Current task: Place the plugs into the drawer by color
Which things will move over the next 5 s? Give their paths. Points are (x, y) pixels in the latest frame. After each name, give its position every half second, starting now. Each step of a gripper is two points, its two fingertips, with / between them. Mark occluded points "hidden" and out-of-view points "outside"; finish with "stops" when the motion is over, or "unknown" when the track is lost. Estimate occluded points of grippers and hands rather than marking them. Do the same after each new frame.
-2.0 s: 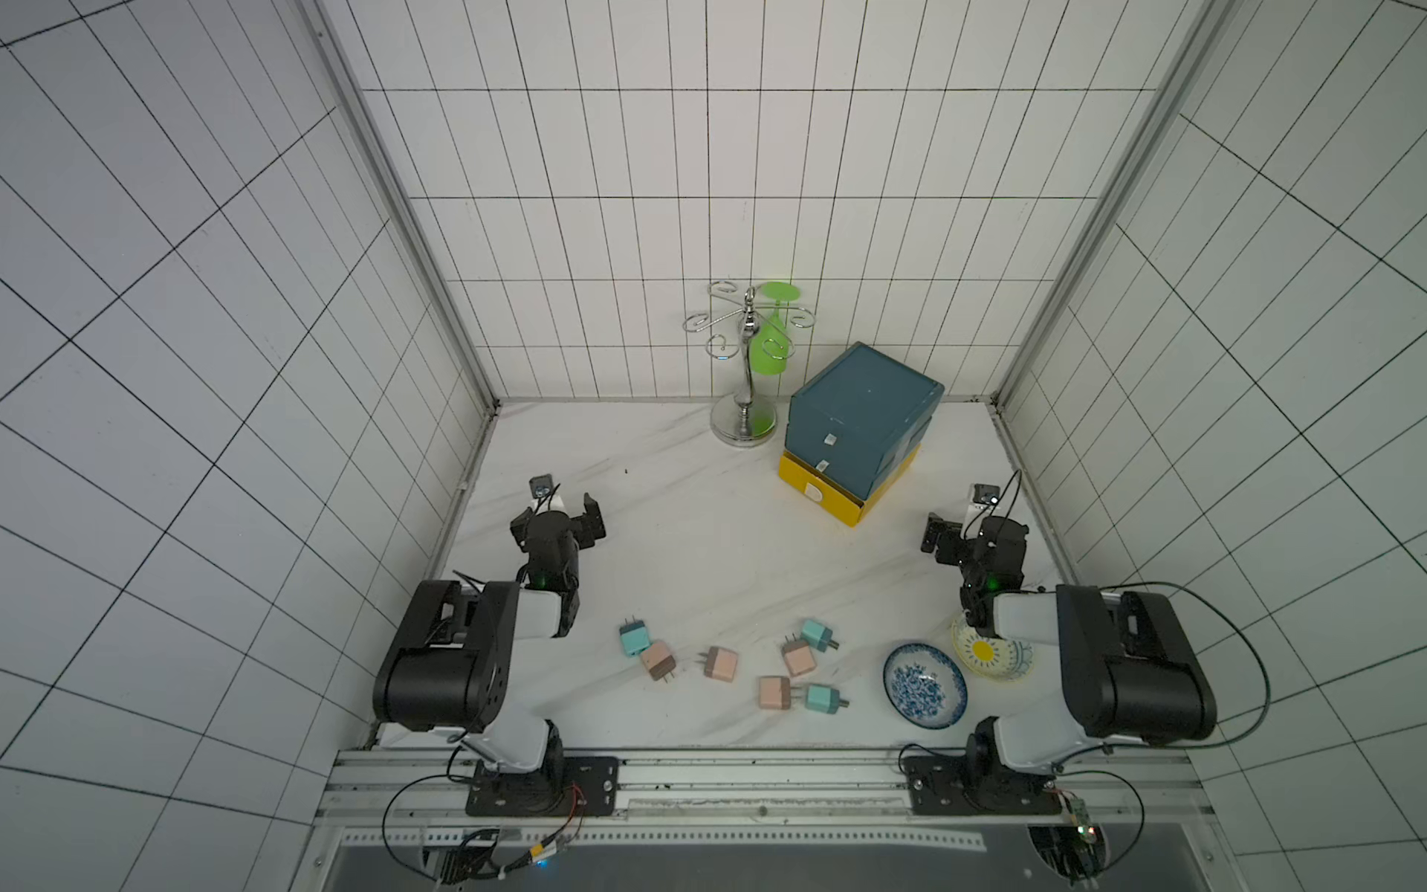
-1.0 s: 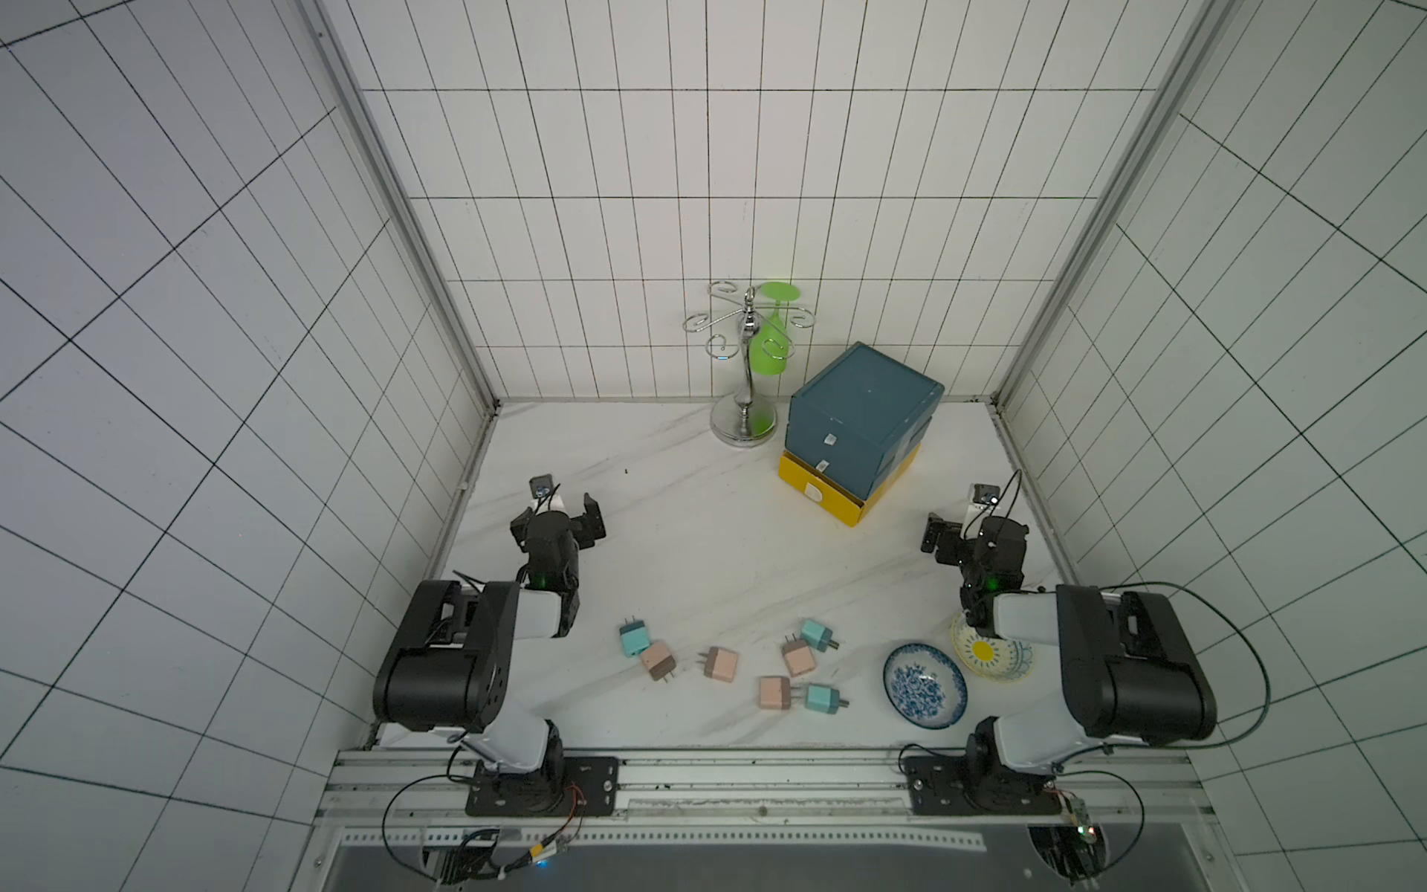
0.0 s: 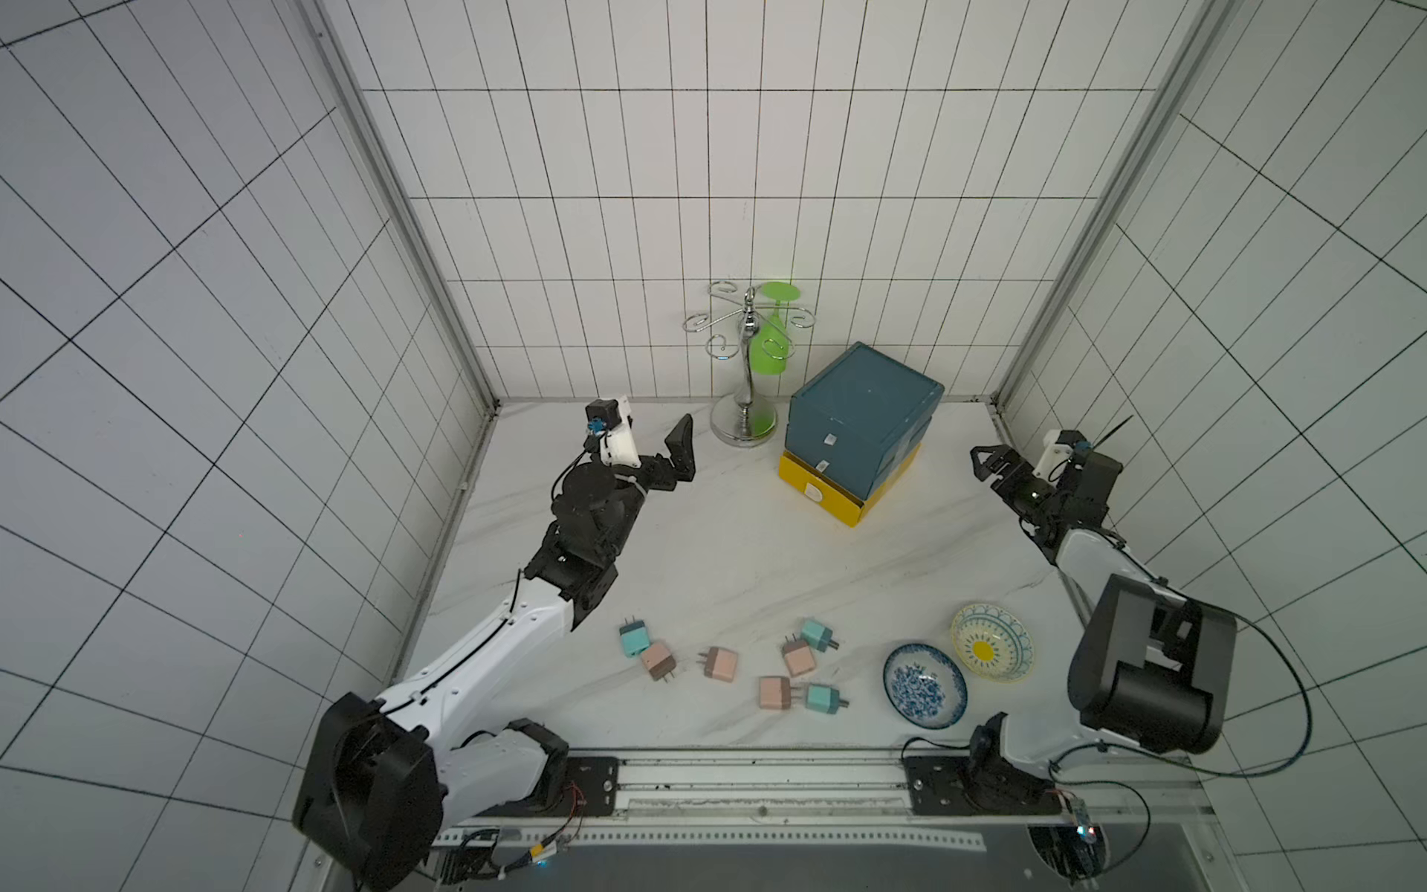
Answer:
teal drawer cabinet with yellow base: (858, 430) (858, 430) (858, 430) (856, 430) (824, 453) (795, 488) (760, 488) stops
teal drawer with white pull tab: (861, 419) (861, 419) (861, 419) (859, 419) (827, 440) (797, 473) (760, 475) stops
teal drawer with white pull tab: (854, 442) (854, 442) (854, 442) (852, 442) (822, 463) (793, 497) (758, 497) stops
robot's left gripper: (630, 416)/(687, 418) (685, 420)/(731, 419) (714, 410)/(753, 409) (745, 405)/(777, 402) (773, 406)/(794, 402) (737, 457)/(760, 453) (678, 462)/(701, 453) (716, 538)/(731, 529) (748, 534)/(759, 524) (757, 522)/(764, 515) (765, 505)/(765, 504)
robot's right gripper: (972, 448)/(1003, 477) (905, 410)/(954, 420) (917, 385)/(963, 407) (882, 401)/(919, 418) (845, 429)/(883, 435) (812, 462)/(851, 464) (777, 456)/(816, 461) stops

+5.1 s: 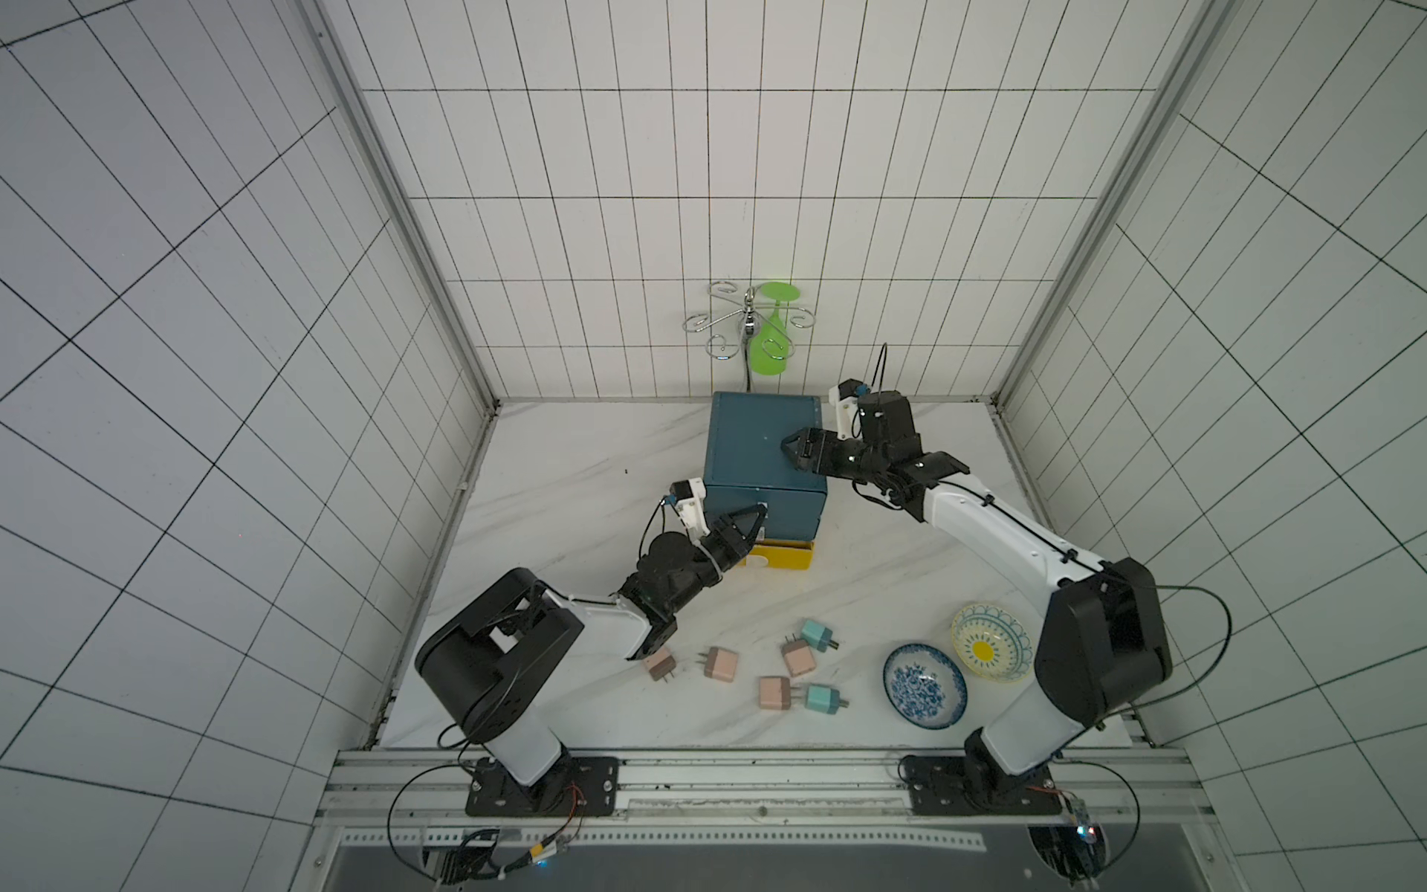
teal drawer with white pull tab: (765, 468) (763, 515) (763, 535) stops
teal plug: (823, 698) (823, 698) (823, 698) (823, 698) hidden hidden hidden hidden (808, 661) (785, 554) (743, 534)
robot's left gripper: (763, 509)/(764, 508) (758, 565)/(758, 565) (745, 593)/(759, 587) (706, 604)/(732, 598) (644, 639)/(686, 635) (630, 647)/(673, 643) (629, 647)/(673, 643) (631, 645)/(673, 642) (653, 633)/(688, 635) (669, 586)/(704, 590) (683, 574)/(711, 578)
robot's right gripper: (785, 447)/(822, 454) (784, 446)/(821, 454) (782, 446)/(822, 454) (811, 462)/(859, 469) (833, 665)/(882, 646) (807, 707)/(847, 674) (811, 711)/(842, 687) (816, 718)/(831, 705) (804, 697)/(817, 685) (772, 555)/(785, 550) (729, 537)/(743, 535)

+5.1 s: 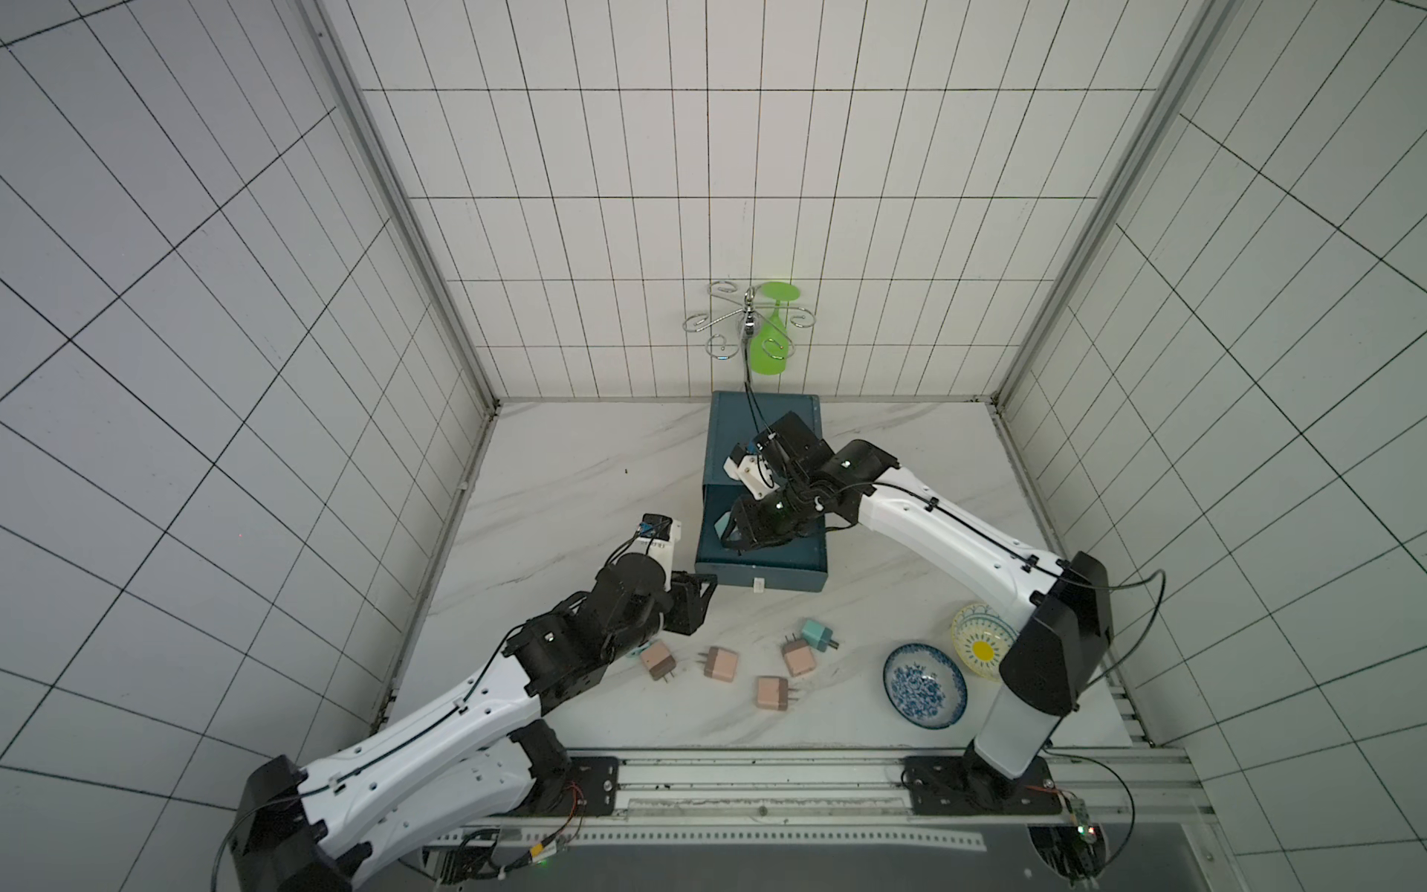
teal plug: (635, 638) (635, 638) (635, 638) hidden hidden hidden (656, 586) hidden hidden hidden (760, 533)
robot's left gripper: (689, 576)/(715, 580) (692, 576)/(720, 580) (647, 586)/(681, 586) (614, 633)/(651, 627) (613, 640)/(645, 635) (625, 628)/(650, 623) (660, 572)/(680, 571) (751, 501)/(778, 504) (754, 521)/(779, 527) (751, 525)/(777, 532) (738, 506)/(780, 515)
robot's right gripper: (724, 542)/(738, 540) (716, 544)/(744, 541) (738, 527)/(775, 518) (826, 584)/(864, 567) (824, 596)/(862, 579) (836, 603)/(873, 584) (811, 647)/(832, 618) (867, 620)/(901, 595) (864, 617)/(901, 595) (864, 616)/(902, 594) (847, 616)/(888, 598)

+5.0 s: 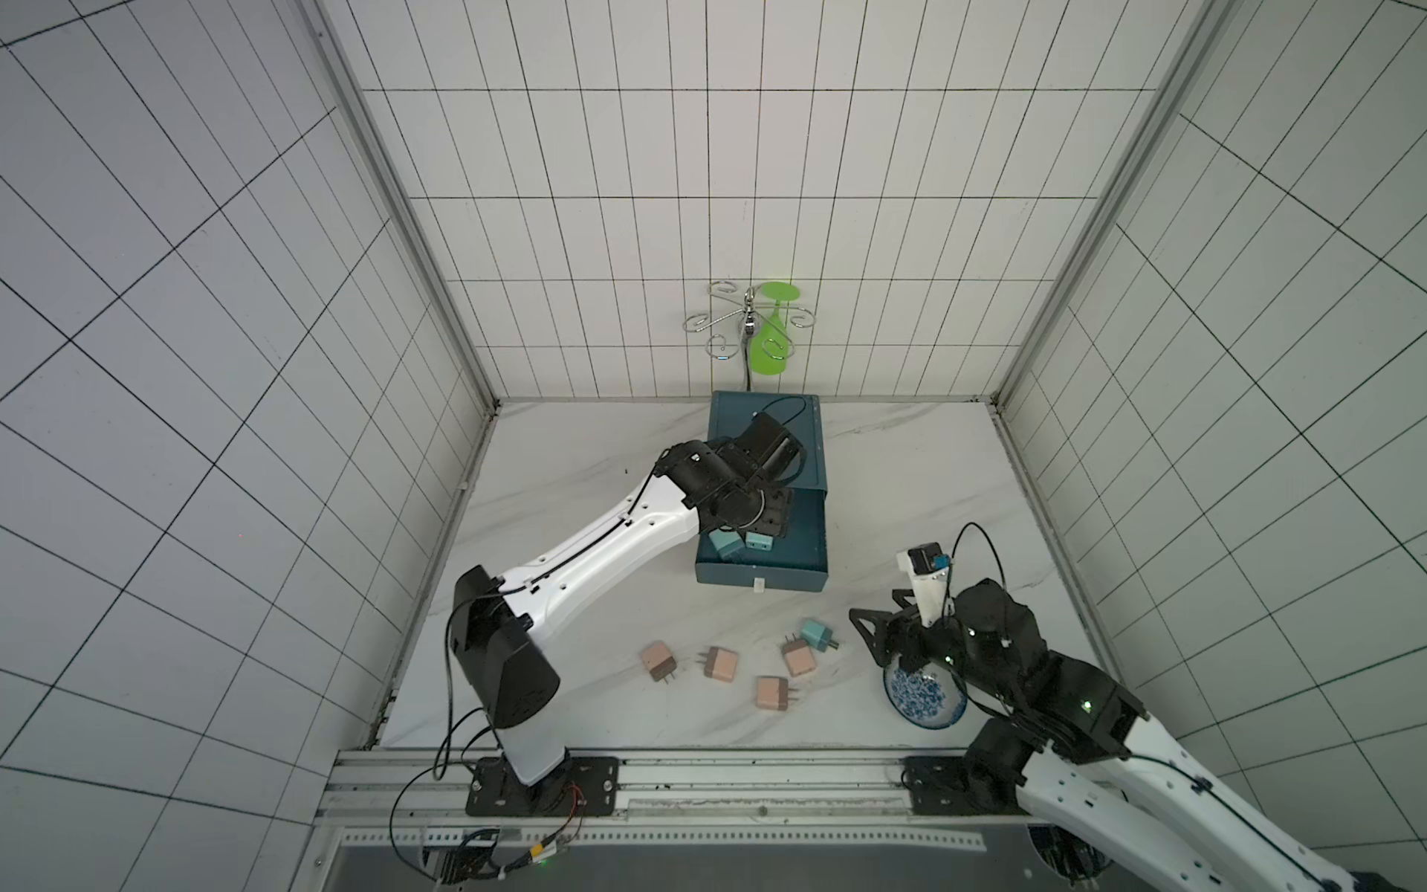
teal plug: (816, 636) (816, 636) (816, 634) (817, 630) (821, 627) (851, 572) (831, 547) (794, 536) hidden hidden hidden
robot's left gripper: (740, 507)/(781, 516) (690, 522)/(732, 527) (668, 517)/(709, 522) (669, 517)/(710, 523) (673, 519)/(715, 525) (689, 527)/(725, 532) (695, 532)/(730, 536) (697, 530)/(732, 535) (704, 531)/(739, 538) (701, 530)/(738, 536) (677, 485)/(714, 479)
robot's right gripper: (849, 616)/(890, 597) (823, 635)/(855, 622) (813, 653)/(837, 645) (806, 640)/(831, 631) (812, 632)/(825, 628) (858, 587)/(873, 583) (795, 538)/(810, 532) (788, 533)/(804, 528) (783, 525)/(799, 522) (776, 527)/(808, 520) (786, 564)/(814, 551)

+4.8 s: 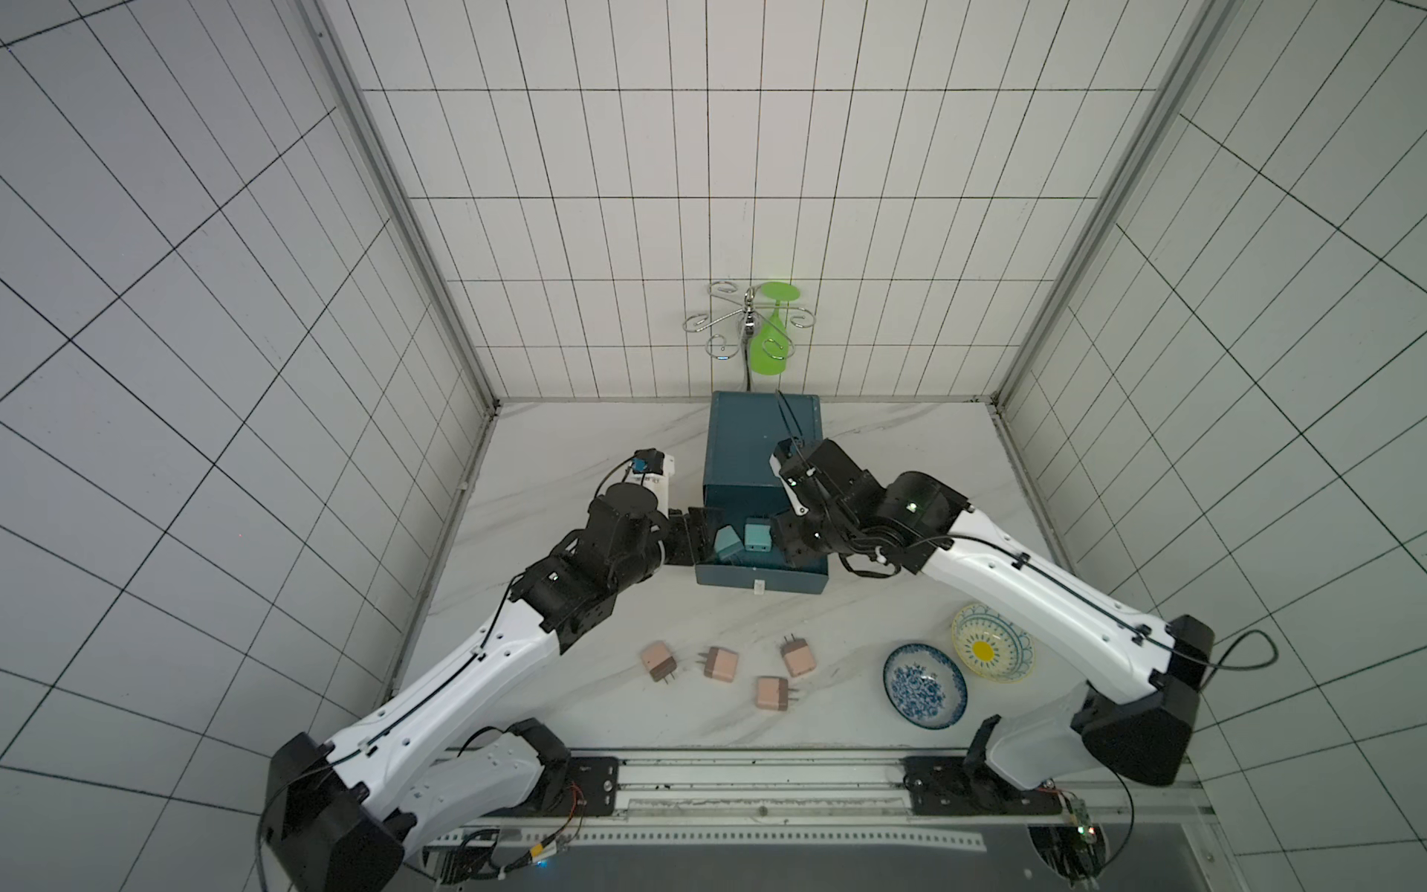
teal drawer with white pull tab: (763, 535) (763, 535) (767, 513) (771, 471) (770, 465) (769, 464) (769, 464) (771, 464) (762, 464) stops
robot's left gripper: (683, 513)/(720, 513) (705, 455)/(731, 452) (710, 453)/(727, 452) (711, 457)/(728, 455) (689, 471)/(721, 463) (714, 557)/(739, 542) (748, 553)/(764, 539) (756, 535)/(768, 525) (757, 539)/(769, 528) (749, 551)/(760, 540) (743, 529)/(751, 523)
robot's right gripper: (774, 534)/(804, 523) (733, 609)/(758, 590) (728, 574)/(754, 558) (740, 526)/(767, 512) (728, 522)/(756, 507) (823, 480)/(859, 478) (830, 477)/(860, 483) (812, 463)/(841, 467) (798, 463)/(823, 466) (784, 468)/(810, 469) (786, 467)/(812, 469)

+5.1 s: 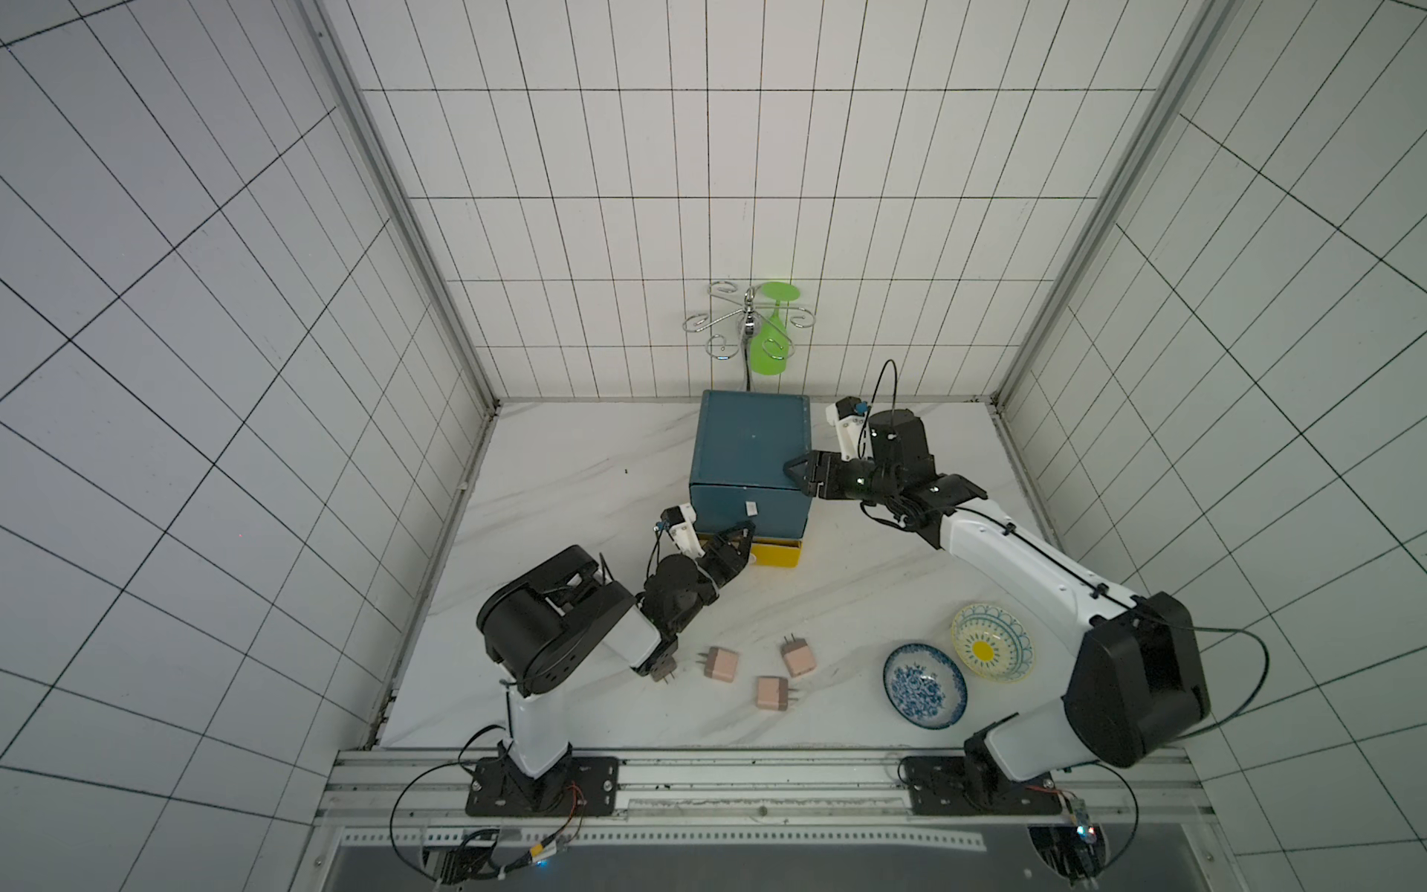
teal drawer with white pull tab: (749, 488) (753, 512) (753, 543) (751, 555) stops
pink plug: (771, 694) (771, 694) (771, 694) (771, 694) (771, 694) (771, 694) (771, 694) hidden hidden (771, 687) (763, 602)
robot's left gripper: (745, 530)/(751, 524) (749, 544)/(749, 543) (753, 590)/(753, 590) (738, 607)/(752, 601) (713, 617)/(740, 611) (675, 662)/(710, 661) (682, 616)/(720, 628) (665, 613)/(702, 629) (667, 617)/(705, 633) (671, 621)/(709, 637) (660, 609)/(698, 616)
robot's right gripper: (785, 467)/(811, 469) (787, 466)/(812, 468) (791, 464)/(816, 467) (783, 466)/(812, 469) (806, 476)/(840, 478) (811, 646)/(837, 628) (781, 727)/(805, 690) (754, 721)/(773, 683) (754, 711)/(775, 672) (767, 697)/(776, 681) (754, 607)/(766, 597)

